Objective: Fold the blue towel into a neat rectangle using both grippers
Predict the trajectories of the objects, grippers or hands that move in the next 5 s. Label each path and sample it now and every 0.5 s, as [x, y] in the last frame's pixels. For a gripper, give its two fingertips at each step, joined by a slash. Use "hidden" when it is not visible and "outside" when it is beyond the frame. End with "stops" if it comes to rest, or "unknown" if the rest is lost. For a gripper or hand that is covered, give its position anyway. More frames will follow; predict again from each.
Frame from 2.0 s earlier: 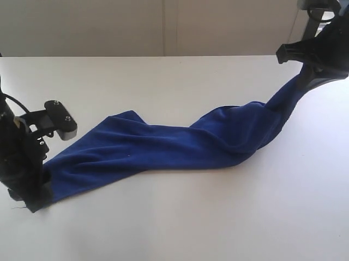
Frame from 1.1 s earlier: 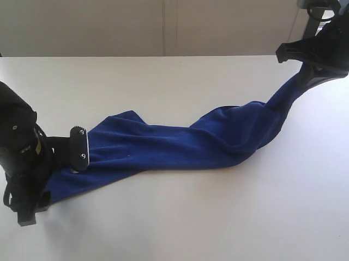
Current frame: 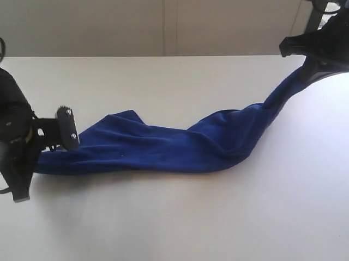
blue towel: [172, 141] [186, 133] [179, 144] [175, 166] stops
robot's left gripper: [23, 163]/[24, 166] outside outside outside [2, 87]/[5, 89] [39, 108]/[41, 110] [27, 97]/[54, 116] [11, 88]/[13, 89] [33, 115]/[34, 117] [37, 113]/[38, 115] [37, 113]/[39, 115]
robot's right gripper: [302, 79]/[303, 79] outside outside outside [333, 102]/[333, 102] [302, 116]/[302, 116] [286, 97]/[315, 104] [315, 104]/[315, 104] [316, 117]/[327, 108] [323, 148]/[322, 133] [320, 147]/[314, 130]

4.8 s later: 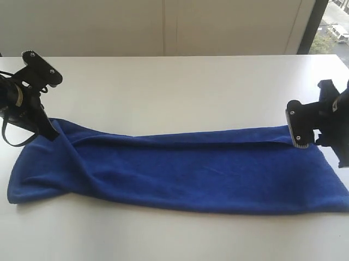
blue towel: [174, 168] [174, 168] [174, 168] [175, 168] [177, 166] [179, 163] [181, 161] [183, 159] [183, 158] [183, 156] [182, 150]
robot's left gripper: [37, 113]/[39, 115] [40, 112]/[42, 113] [40, 112]/[42, 113] [40, 112]/[42, 113] [40, 112]/[41, 113] [40, 110]/[41, 111] [54, 115]/[56, 116] [49, 116]/[50, 117] [39, 119]/[40, 120] [46, 117]/[47, 117] [40, 113]/[42, 114]
robot's right gripper: [322, 144]/[317, 126] [317, 149]/[311, 132] [310, 142]/[310, 141] [312, 120]/[312, 120] [303, 101]/[303, 101] [291, 92]/[292, 92] [288, 96]/[289, 96] [288, 97]/[288, 97] [288, 98]/[289, 98] [288, 102]/[288, 102] [292, 106]/[293, 106]

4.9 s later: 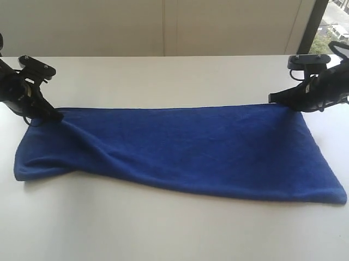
blue towel: [182, 150] [182, 150] [182, 150] [182, 150] [182, 150] [182, 150] [182, 150] [179, 149] [168, 127] [168, 112] [172, 145]
robot's left gripper: [40, 113]/[41, 114] [18, 106]/[46, 115] [11, 109]/[35, 113] [18, 99]/[44, 104] [31, 101]/[55, 105] [35, 106]/[59, 111] [39, 110]/[61, 113] [49, 114]/[51, 114] [29, 77]/[32, 77] outside outside
robot's right gripper: [293, 106]/[294, 106] [288, 100]/[308, 100] [306, 96]/[328, 96] [299, 93]/[318, 94] [286, 98]/[306, 98] [287, 107]/[307, 108] [283, 105]/[299, 107] [290, 107]/[291, 107] [309, 66]/[309, 66] outside outside

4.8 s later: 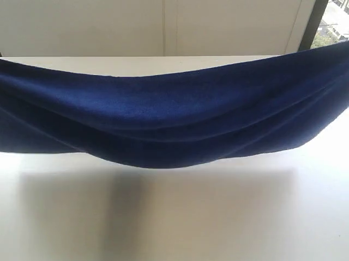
blue towel: [170, 113] [174, 194] [172, 188] [169, 184] [169, 178] [169, 169] [169, 166] stops
robot's left gripper: outside outside outside [32, 126]/[35, 126] [47, 116]/[50, 116] [45, 116]/[57, 114] [31, 106]/[65, 103] [38, 107]/[45, 107] [48, 118]/[49, 118] [48, 114]/[49, 114] [30, 126]/[32, 126]
robot's right gripper: outside outside outside [317, 117]/[317, 117] [304, 106]/[304, 106] [298, 108]/[302, 108] [293, 93]/[319, 94] [310, 98]/[311, 98] [297, 126]/[297, 126] [294, 136]/[294, 136] [309, 143]/[309, 143]

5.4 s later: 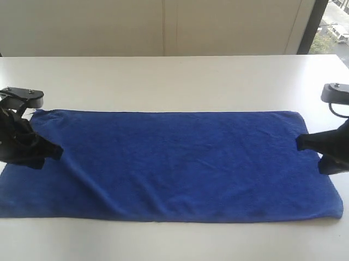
robot's left gripper: [37, 163]/[39, 163] [31, 195]/[33, 195] [28, 201]/[31, 201] [24, 205]/[26, 206] [24, 180]/[26, 181] [30, 154]/[32, 154] [29, 162]/[31, 162] [29, 151]/[31, 152] [27, 153]/[29, 153] [32, 146]/[34, 145] [17, 151]/[19, 151]
robot's right gripper: [323, 169]/[323, 169] [326, 203]/[326, 203] [329, 209]/[329, 209] [334, 208]/[334, 208] [331, 172]/[331, 172] [319, 144]/[319, 144] [304, 163]/[305, 163] [313, 162]/[313, 162] [322, 162]/[323, 162] [328, 138]/[328, 138] [336, 146]/[336, 146]

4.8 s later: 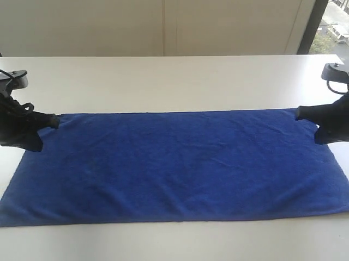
blue towel: [175, 166] [175, 166] [175, 166] [175, 166] [175, 166] [175, 166] [175, 166] [186, 165] [197, 164] [202, 161] [194, 160]
robot's left gripper: [36, 148]/[38, 147] [12, 162]/[14, 161] [13, 168]/[15, 168] [23, 161]/[25, 160] [25, 150]/[27, 149] [25, 149]/[27, 148] [25, 149]/[27, 148] [24, 149]/[26, 149] stops
robot's right gripper: [319, 141]/[319, 141] [338, 151]/[338, 151] [338, 151]/[338, 151] [334, 145]/[342, 148] [321, 143]/[340, 148] [318, 151]/[333, 155] [327, 154]/[328, 154] outside outside outside [294, 70]/[295, 70]

